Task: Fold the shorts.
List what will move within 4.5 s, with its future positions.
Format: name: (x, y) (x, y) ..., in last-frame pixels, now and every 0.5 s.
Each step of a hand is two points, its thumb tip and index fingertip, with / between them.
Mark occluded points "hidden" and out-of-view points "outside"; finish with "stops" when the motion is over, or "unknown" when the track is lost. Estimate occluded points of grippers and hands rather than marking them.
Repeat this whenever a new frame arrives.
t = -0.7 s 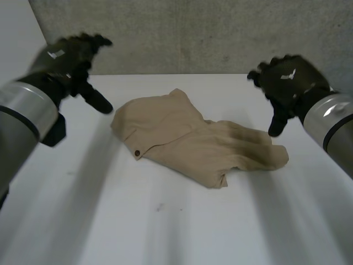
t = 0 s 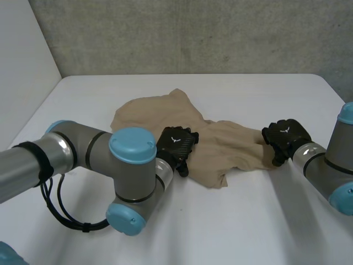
khaki shorts: (191, 139) (185, 149) (177, 163) (172, 170) (175, 168) (137, 137) (79, 89) (97, 114) (154, 177) (154, 177)
left robot hand: (184, 174)/(196, 139) (162, 159)/(179, 120) (142, 152)/(160, 112) (136, 158)/(147, 119) (147, 192)/(157, 152) outside outside (185, 80)/(205, 44) (187, 148)/(211, 92) (114, 142)/(127, 95)
right robot hand: (276, 163)/(265, 138) (271, 150)/(259, 123) (258, 145)/(243, 117) (241, 144)/(229, 118) (245, 143)/(238, 103) (251, 151)/(243, 102) (260, 153)/(251, 103) (277, 144)/(271, 94) (262, 163)/(249, 114) (227, 195)/(206, 147)

